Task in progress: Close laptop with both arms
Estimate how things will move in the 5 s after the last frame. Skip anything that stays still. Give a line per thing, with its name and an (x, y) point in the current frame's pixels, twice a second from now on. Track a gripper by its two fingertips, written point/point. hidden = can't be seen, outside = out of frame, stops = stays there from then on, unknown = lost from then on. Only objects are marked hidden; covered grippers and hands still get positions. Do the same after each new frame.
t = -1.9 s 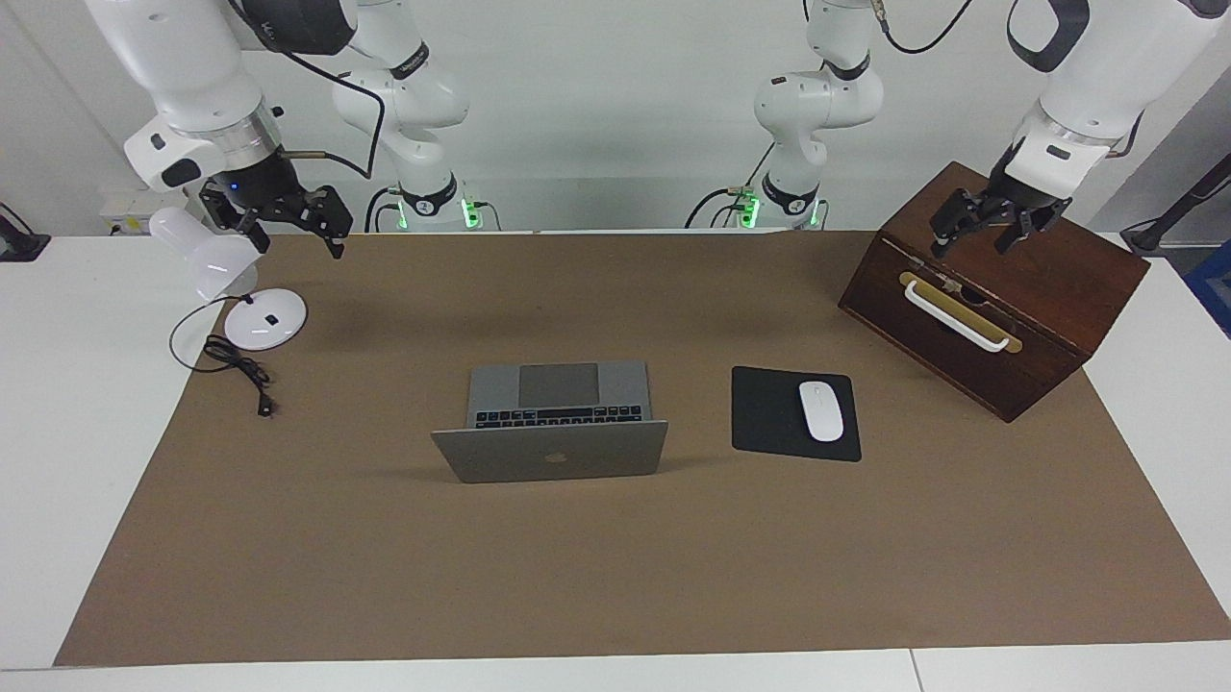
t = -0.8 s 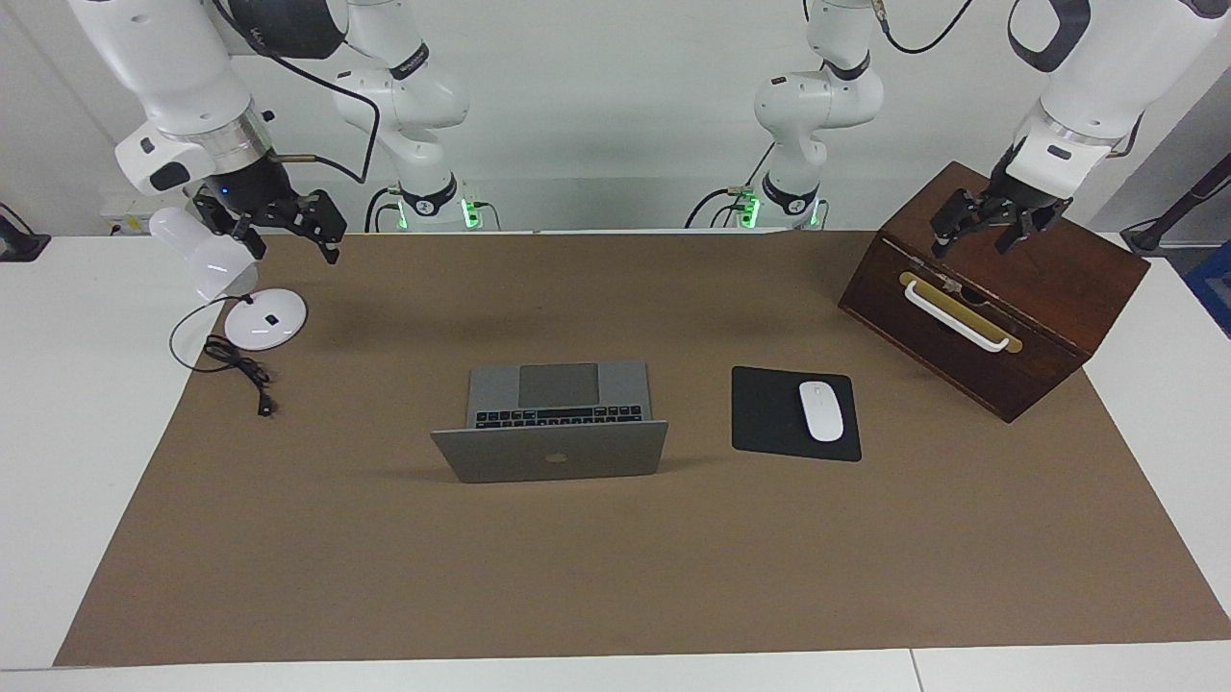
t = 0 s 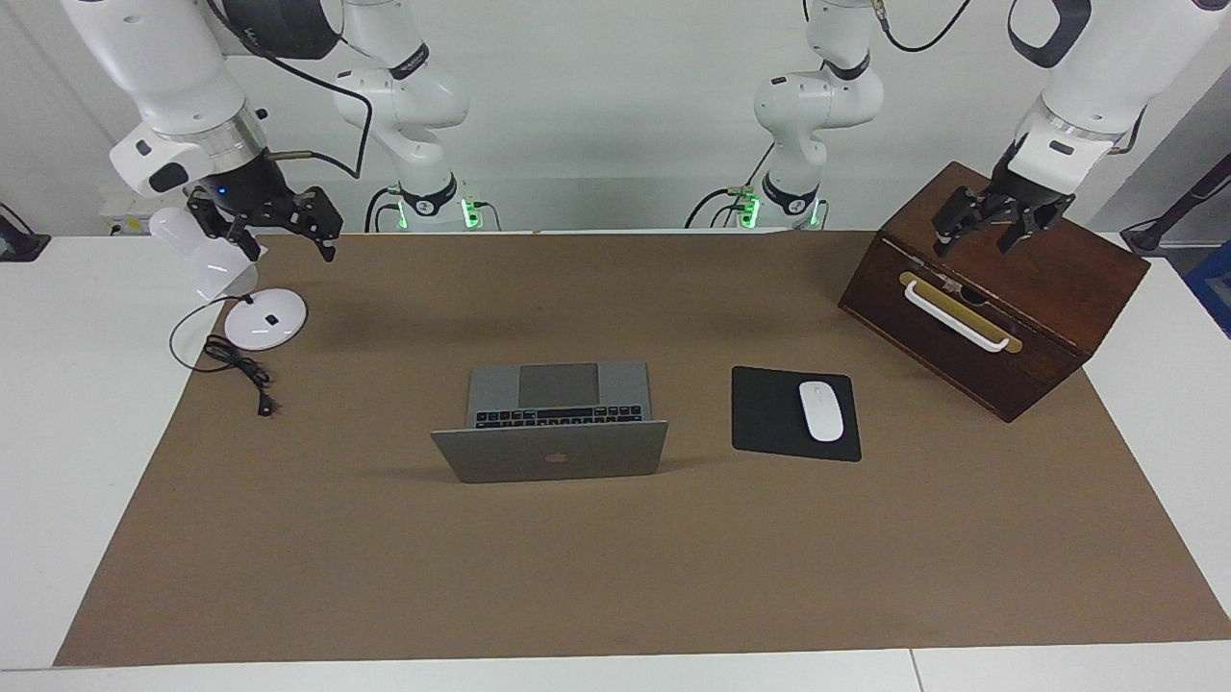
robot's left gripper: (944, 251)/(1001, 246) (960, 256)/(975, 255) (962, 259)/(962, 259) (934, 278)/(934, 278) (896, 294)/(897, 294) (837, 305)/(838, 305) (789, 320)/(789, 320) (719, 340)/(719, 340) (675, 348)/(676, 348) (651, 358)/(651, 358) (635, 372)/(635, 373)
robot's right gripper: (259, 256)/(328, 257) (231, 269)/(302, 265) (223, 267)/(294, 265) (220, 266)/(291, 264) (216, 268)/(288, 267) (218, 271)/(285, 269) (232, 289)/(244, 289) (195, 339)/(195, 339) (165, 426)/(166, 426) (223, 506)/(224, 506) (341, 518)/(341, 518)

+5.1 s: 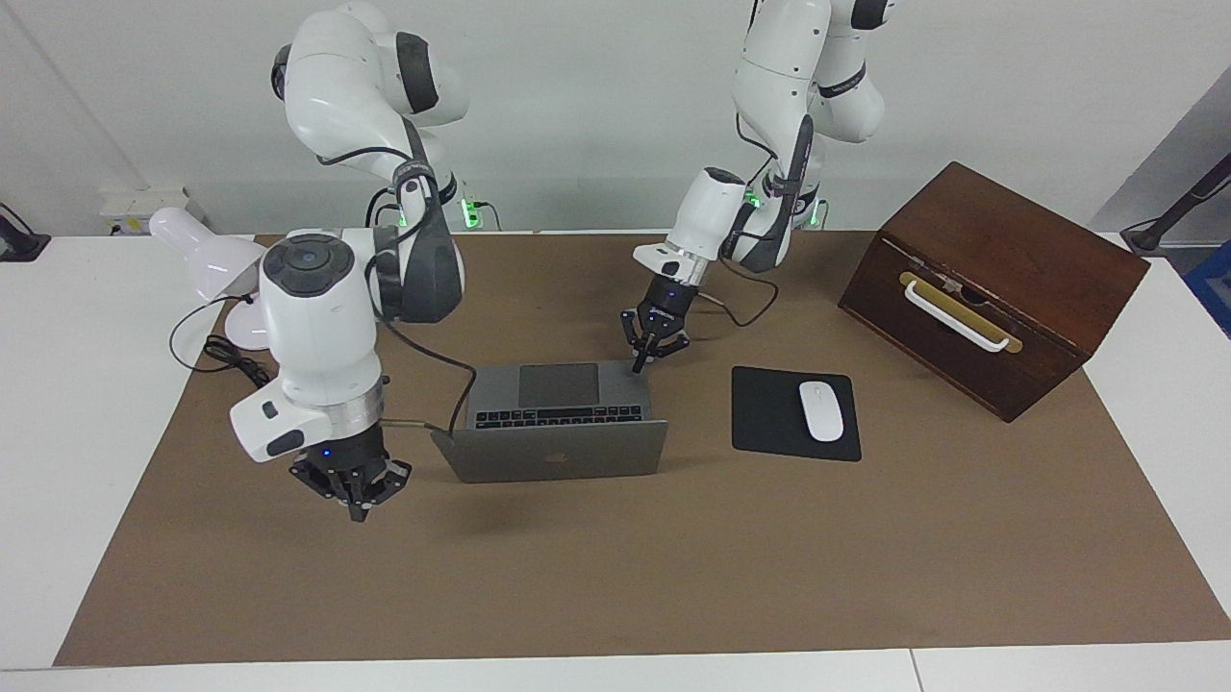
robot's right gripper: (359, 515)/(360, 515) (408, 506)/(409, 507) (422, 501)/(422, 501) (423, 504)/(424, 504) (438, 508)/(439, 508) (499, 501)/(500, 501) (516, 502)/(517, 502) (521, 496)/(522, 496) (524, 475)/(524, 475) (519, 456)/(519, 456) (516, 435)/(517, 435)

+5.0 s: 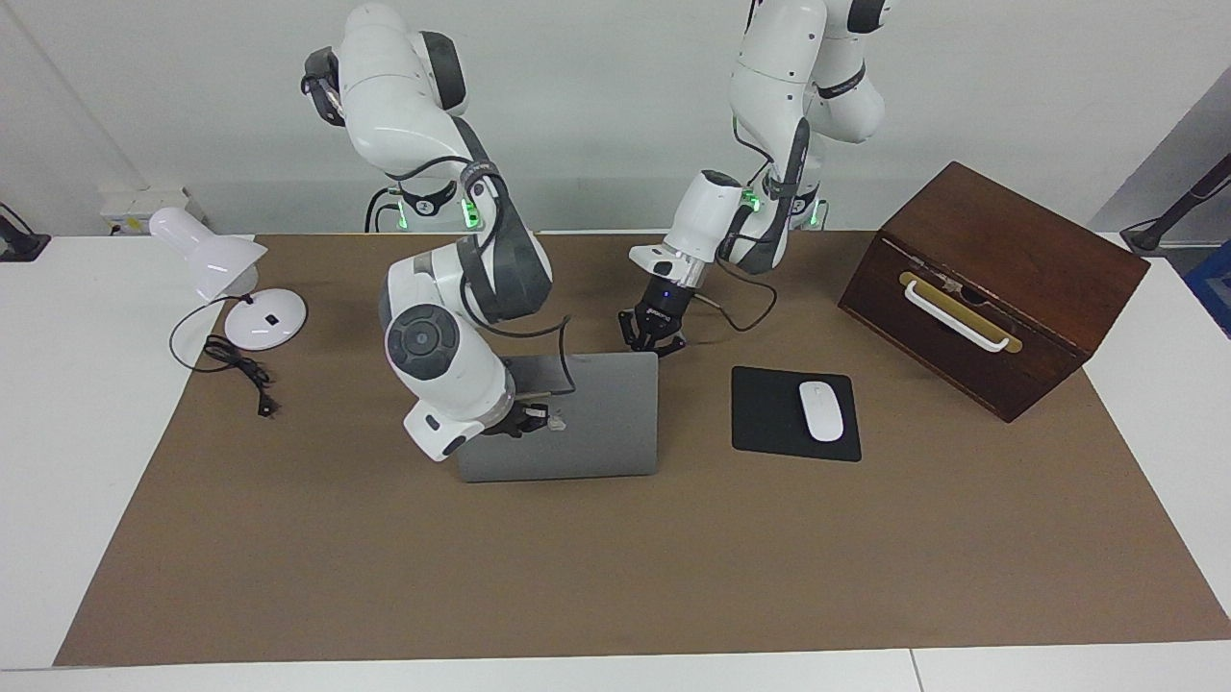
robot's left gripper: (632, 374)/(632, 374) (632, 374)/(632, 374) (632, 374)/(633, 374) (632, 374)/(633, 374) (632, 374)/(633, 374) (633, 375)/(634, 375) (634, 376)/(634, 376) (635, 375)/(636, 375) (646, 361)/(647, 361) (667, 337)/(668, 337) (688, 333)/(689, 333)
robot's right gripper: (516, 433)/(517, 433) (511, 411)/(511, 411) (510, 404)/(511, 404) (511, 404)/(512, 404) (488, 408)/(489, 408) (337, 442)/(338, 442) (260, 395)/(297, 396) (210, 306)/(287, 309) (216, 264)/(291, 267) (231, 254)/(306, 256) (234, 244)/(309, 245)

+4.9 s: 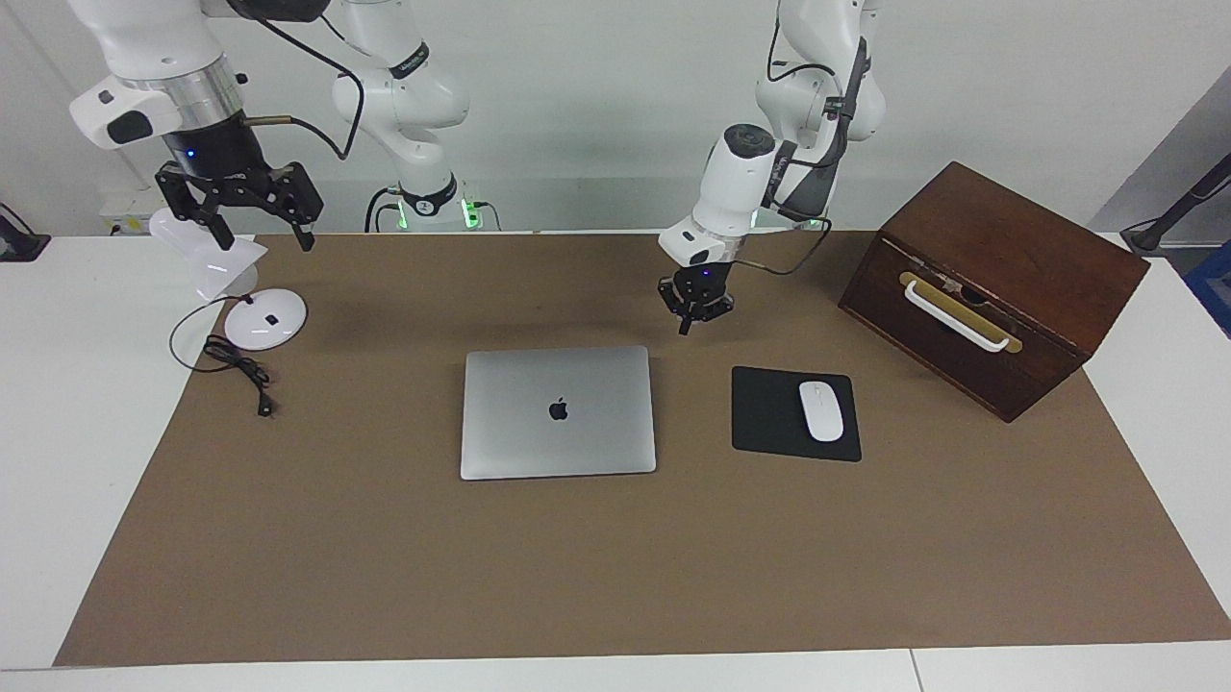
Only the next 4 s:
robot's left gripper: (682, 333)/(682, 333) (730, 330)/(731, 330) (798, 319)/(798, 319) (879, 288)/(892, 289) (921, 268)/(982, 268) (961, 253)/(1026, 250) (965, 275)/(1027, 272) (951, 270)/(1012, 267) (952, 268)/(1014, 266)

